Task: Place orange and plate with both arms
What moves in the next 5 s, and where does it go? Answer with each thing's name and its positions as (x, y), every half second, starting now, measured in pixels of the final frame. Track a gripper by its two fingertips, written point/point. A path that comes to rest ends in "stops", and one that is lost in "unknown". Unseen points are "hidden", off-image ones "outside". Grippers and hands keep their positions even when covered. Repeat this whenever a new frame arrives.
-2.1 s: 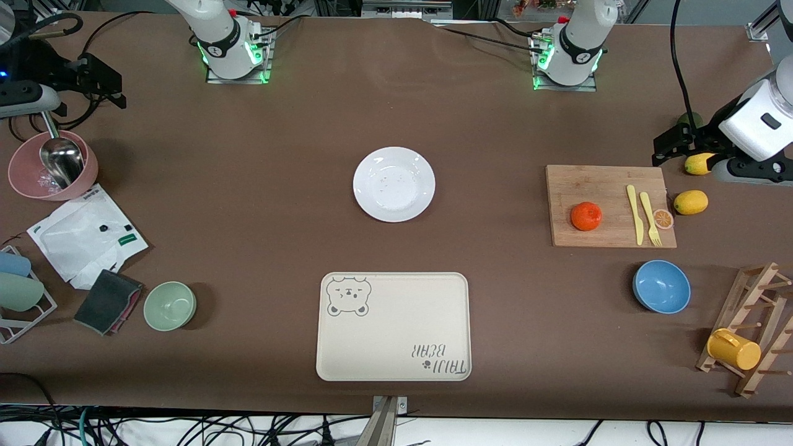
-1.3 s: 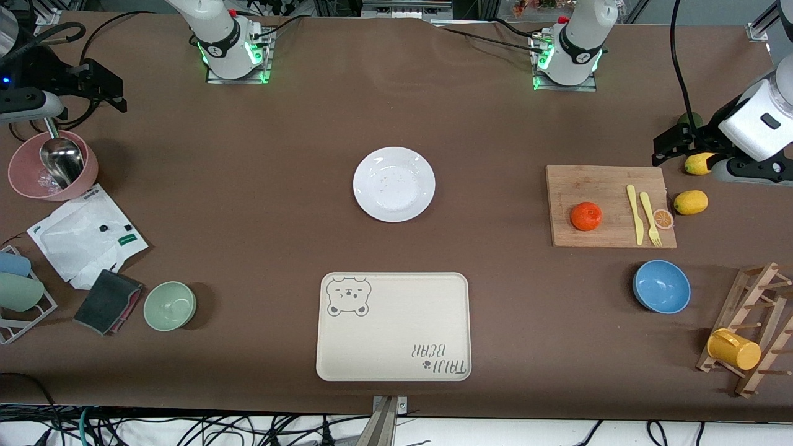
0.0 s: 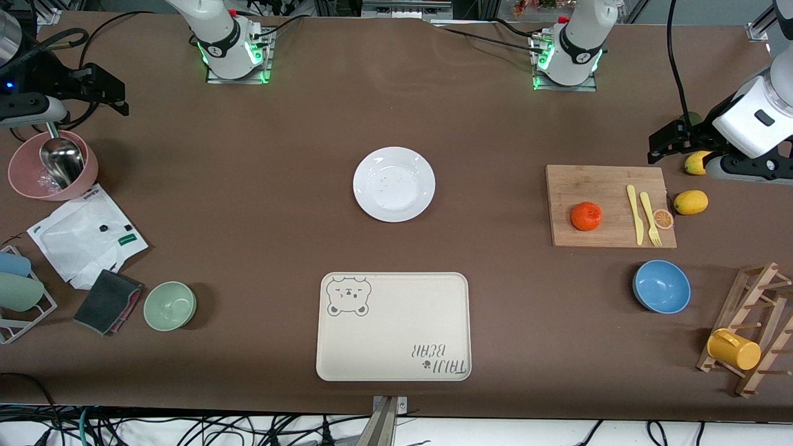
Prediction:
robot's left gripper: (651, 159)/(701, 164) (652, 159)/(702, 164) (653, 159)/(702, 164) (625, 182)/(670, 186) (590, 224)/(628, 227) (572, 223)/(606, 227) (568, 220)/(602, 224) (571, 218)/(598, 221) (563, 217)/(590, 220) (481, 197)/(509, 195) (393, 174)/(419, 167)

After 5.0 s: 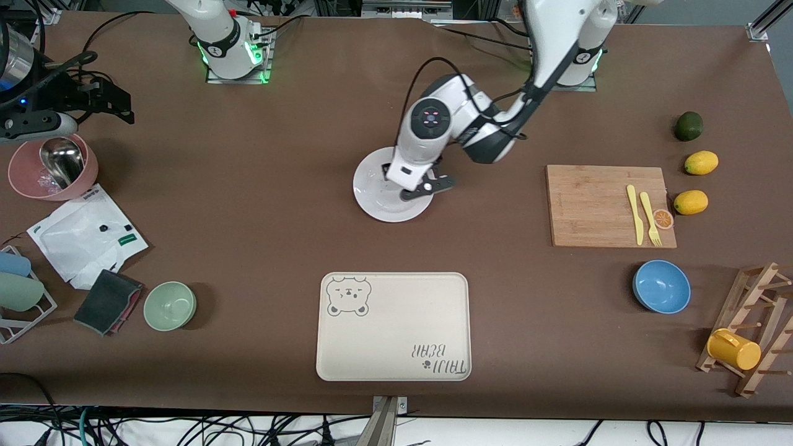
robot's left gripper: (396, 175)/(421, 168) (383, 184)/(406, 175) (377, 188)/(407, 178) (395, 206)/(427, 196) (465, 216)/(505, 210) (572, 201)/(619, 203) (644, 187)/(694, 190) (656, 163)/(707, 171) stops
robot's right gripper: (79, 126)/(130, 120) (83, 131)/(134, 124) (89, 134)/(140, 126) (90, 135)/(141, 127) (124, 152)/(170, 143) (186, 164)/(224, 151) (237, 185)/(268, 175) (291, 190)/(316, 182) (312, 190)/(333, 180) (335, 186)/(354, 175) (343, 186)/(362, 176)

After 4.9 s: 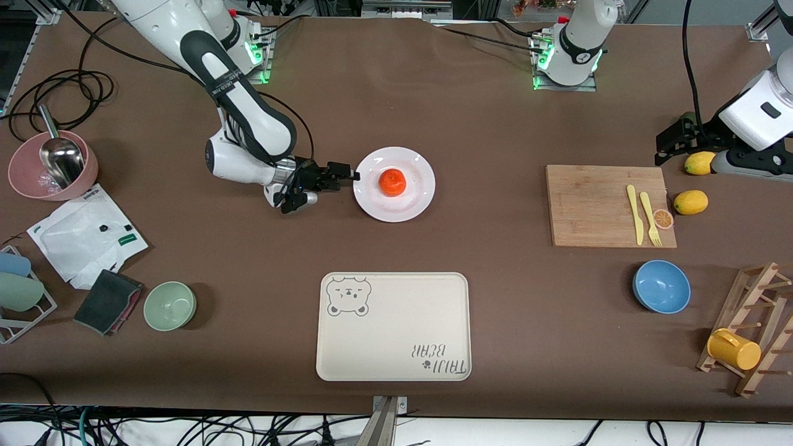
orange: (392, 182) (392, 182) (392, 182) (392, 182) (393, 182) (397, 182) (399, 182) (401, 184) (405, 202) (411, 233) (406, 277)
white plate: (394, 183) (394, 183) (394, 183) (394, 183) (395, 183) (399, 184) (401, 185) (403, 186) (407, 204) (412, 235) (408, 279)
robot's right gripper: (341, 186)/(359, 177) (347, 185)/(366, 176) (355, 184)/(372, 176) (358, 185)/(373, 178) (362, 185)/(372, 180) (365, 184)/(370, 181) (368, 183)/(369, 183) (369, 184)/(370, 184) (374, 200)/(374, 199) (379, 225)/(379, 224) (373, 268)/(374, 268)

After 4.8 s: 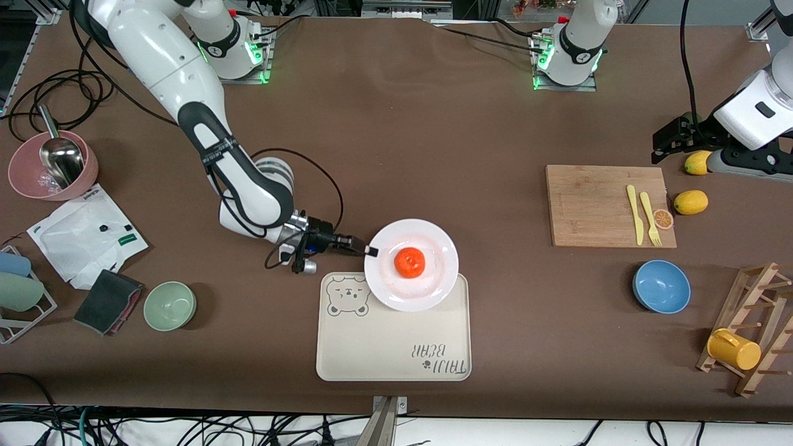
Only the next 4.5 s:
orange: (409, 263) (400, 302) (400, 309) (400, 317) stops
white plate: (411, 265) (403, 304) (401, 312) (399, 319) stops
robot's right gripper: (377, 254)/(378, 254) (368, 290)/(369, 290) (367, 305)/(367, 305) (366, 307)/(367, 307) (359, 307)/(365, 307) (345, 299)/(353, 298) (326, 267)/(336, 264) (273, 218)/(287, 213) (192, 186)/(215, 180) (127, 143)/(165, 136)

